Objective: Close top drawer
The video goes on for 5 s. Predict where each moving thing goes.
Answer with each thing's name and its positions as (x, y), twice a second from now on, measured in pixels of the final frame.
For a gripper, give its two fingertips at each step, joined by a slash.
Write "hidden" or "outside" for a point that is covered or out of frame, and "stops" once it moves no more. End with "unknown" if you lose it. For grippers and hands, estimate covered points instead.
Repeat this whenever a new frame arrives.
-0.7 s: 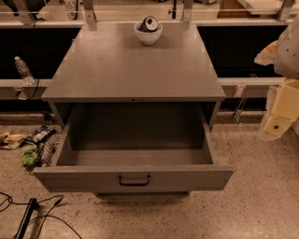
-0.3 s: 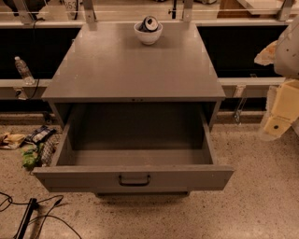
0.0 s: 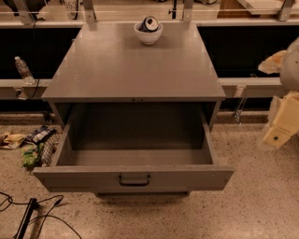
robot gripper with yellow fingers: (259, 69)/(262, 146) (246, 72)/(245, 136) (232, 78)/(230, 124) (217, 85)/(217, 111) (202, 93)/(204, 98) (204, 93)/(205, 99) (198, 110)/(201, 116) (190, 135)/(193, 141) (185, 153)/(189, 159) (186, 166)/(190, 173) (188, 172)/(191, 178)

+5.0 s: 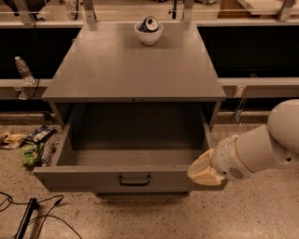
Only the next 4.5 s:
grey top drawer with black handle: (135, 150) (135, 150) (135, 150) (135, 149) (135, 143) (136, 136) (136, 129) (136, 122) stops
robot gripper with yellow fingers: (188, 172)/(191, 178) (183, 184)/(186, 189) (180, 187)/(183, 192) (180, 182)/(182, 187) (180, 172)/(182, 177) (181, 162)/(183, 167) (182, 154)/(184, 159) (184, 146)/(185, 150) (185, 145)/(187, 149) (188, 147)/(190, 151)

